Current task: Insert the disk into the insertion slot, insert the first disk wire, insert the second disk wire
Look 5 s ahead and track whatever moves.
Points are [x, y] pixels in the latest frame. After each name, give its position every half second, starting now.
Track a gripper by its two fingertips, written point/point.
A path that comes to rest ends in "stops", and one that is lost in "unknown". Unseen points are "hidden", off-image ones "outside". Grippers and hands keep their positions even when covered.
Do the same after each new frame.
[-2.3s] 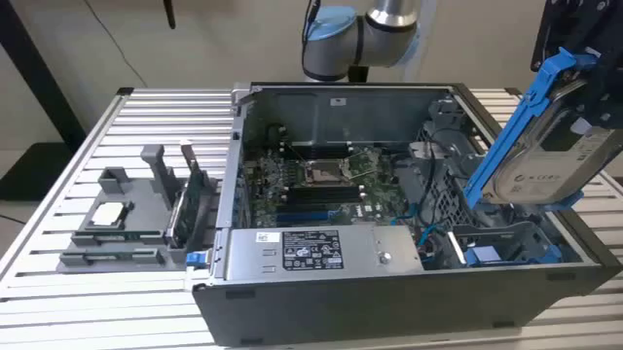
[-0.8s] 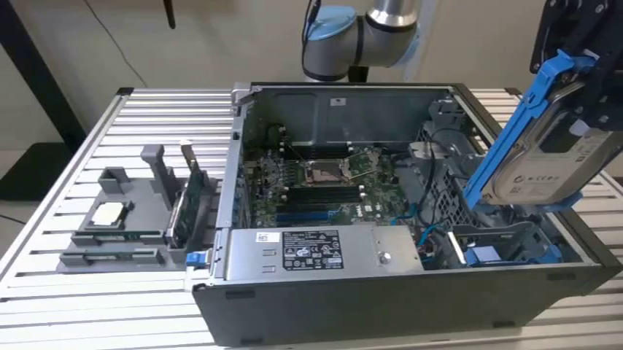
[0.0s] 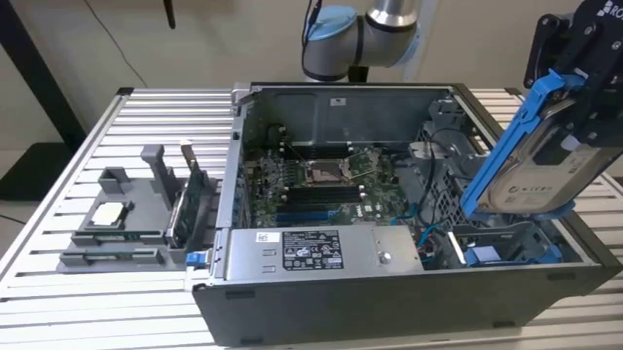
hard disk in blue caddy: [550, 153] [547, 159] [545, 164] [545, 164] [544, 165] [542, 169] [539, 173] [537, 176] [536, 178] stops
gripper: [529, 144]/[544, 160] [527, 151]/[541, 168] [526, 154]/[540, 171] [525, 155]/[540, 171] [525, 156]/[539, 172] [524, 158]/[538, 175] [520, 164]/[534, 180] [518, 167]/[531, 184] [517, 169]/[530, 186] stops

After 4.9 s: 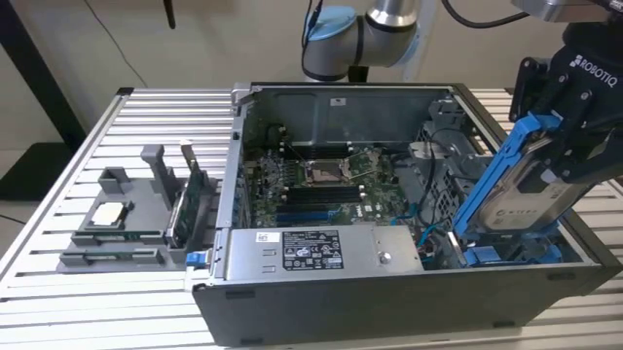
hard disk in blue caddy: [534, 181] [534, 182] [533, 184] [533, 185] [533, 187] [533, 189] [533, 191] [532, 193] [532, 194] [531, 196] [529, 199]
gripper: [515, 172]/[528, 189] [514, 174]/[527, 190] [513, 174]/[526, 190] [513, 174]/[526, 191] [513, 176]/[526, 193] [517, 180]/[530, 196] [514, 182]/[527, 199] [515, 183]/[528, 199] [515, 184]/[528, 200] [513, 185]/[525, 201] [511, 187]/[523, 203]

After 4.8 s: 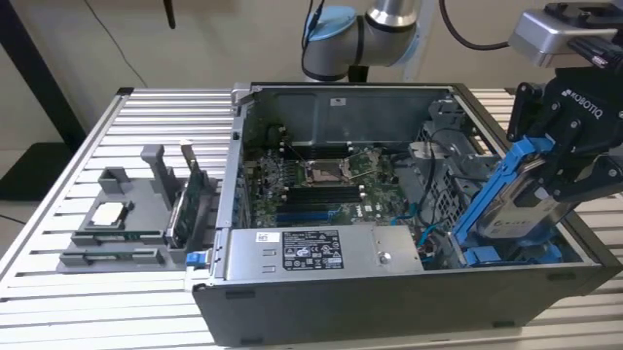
hard disk in blue caddy: [530, 197] [528, 201] [525, 206] [522, 210] [521, 213] [520, 215] [519, 215] [519, 216] [513, 224] [505, 233] [497, 243]
gripper: [512, 186]/[524, 202] [510, 190]/[522, 206] [506, 195]/[517, 211] [502, 200]/[513, 216] [500, 204]/[510, 220] [499, 205]/[509, 221] [498, 206]/[509, 222] [498, 206]/[508, 222] stops

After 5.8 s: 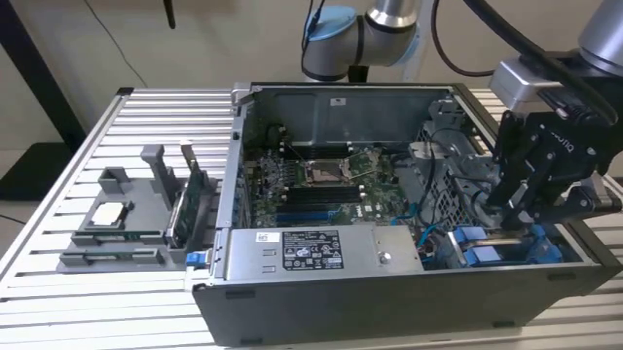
gripper: [496, 204]/[510, 226] [500, 198]/[514, 220] [503, 193]/[518, 214] [501, 190]/[516, 211] [498, 184]/[513, 204] [494, 177]/[508, 197] [490, 172]/[504, 191] [491, 173]/[504, 192] [494, 174]/[508, 194] [497, 179]/[511, 198] [495, 182]/[506, 199]

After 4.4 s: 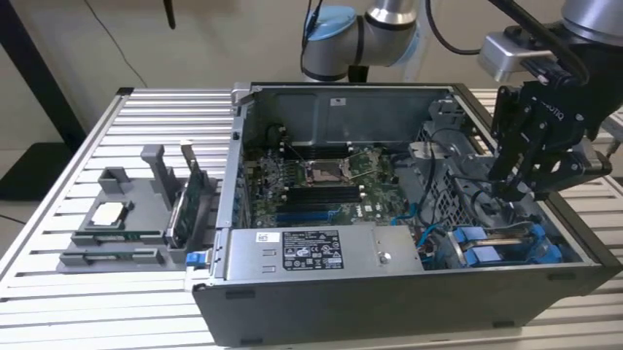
gripper: [497, 178]/[510, 197] [495, 182]/[508, 200] [494, 183]/[503, 197] [493, 182]/[502, 196] [495, 185]/[500, 193] [496, 187]/[501, 194] [500, 191]/[504, 197] [502, 195]/[506, 201] [503, 201]/[507, 207] [506, 208]/[510, 214] [510, 211]/[514, 217]

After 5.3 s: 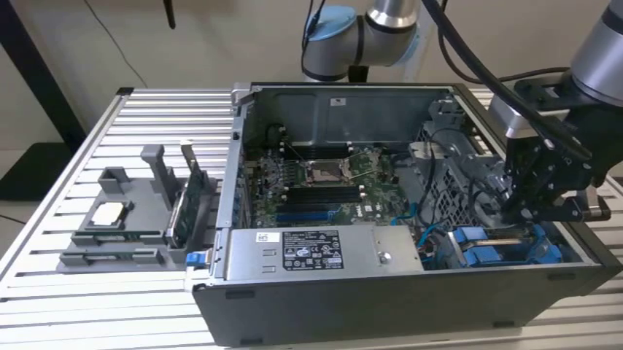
gripper: [511, 212]/[515, 219] [511, 214]/[515, 220] [516, 216]/[520, 222] [517, 217]/[521, 223] [517, 218]/[521, 224] [517, 219]/[520, 225] [516, 220]/[520, 226] [515, 222]/[518, 228] [512, 224]/[517, 231] [513, 219]/[520, 231] [516, 215]/[524, 226]

